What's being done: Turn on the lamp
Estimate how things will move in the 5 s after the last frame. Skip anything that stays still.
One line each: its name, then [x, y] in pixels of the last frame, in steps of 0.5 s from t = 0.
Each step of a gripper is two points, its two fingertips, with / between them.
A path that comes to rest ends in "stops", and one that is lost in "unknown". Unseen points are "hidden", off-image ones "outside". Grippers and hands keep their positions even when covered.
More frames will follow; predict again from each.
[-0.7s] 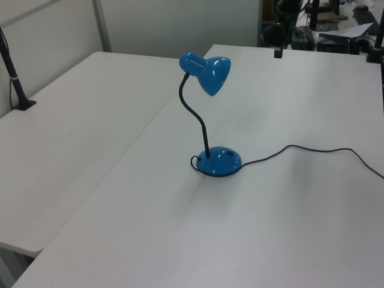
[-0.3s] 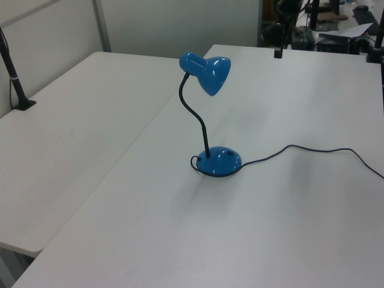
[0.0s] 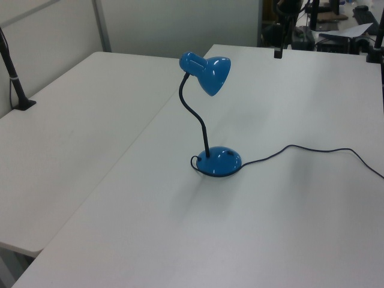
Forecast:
gripper: [288, 44]/[279, 57] [287, 47]/[279, 59] [283, 56]/[282, 57] [283, 57]/[282, 57] [282, 60]/[282, 60] [277, 64]/[277, 64] [269, 78]/[269, 78] [257, 99]/[257, 99] [247, 113]/[247, 113] [247, 130]/[247, 130] [243, 140]/[243, 140]

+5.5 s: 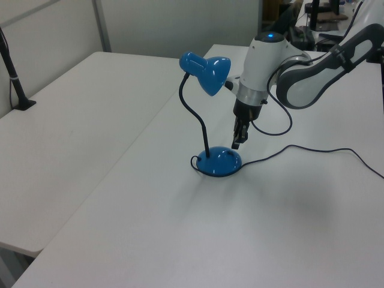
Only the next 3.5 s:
gripper: [235, 147]/[235, 148] [231, 150]/[231, 150] [229, 151]/[229, 151] [228, 151]/[228, 151] [239, 147]/[239, 147] [272, 116]/[272, 116] [276, 76]/[274, 79] [281, 54]/[274, 65]

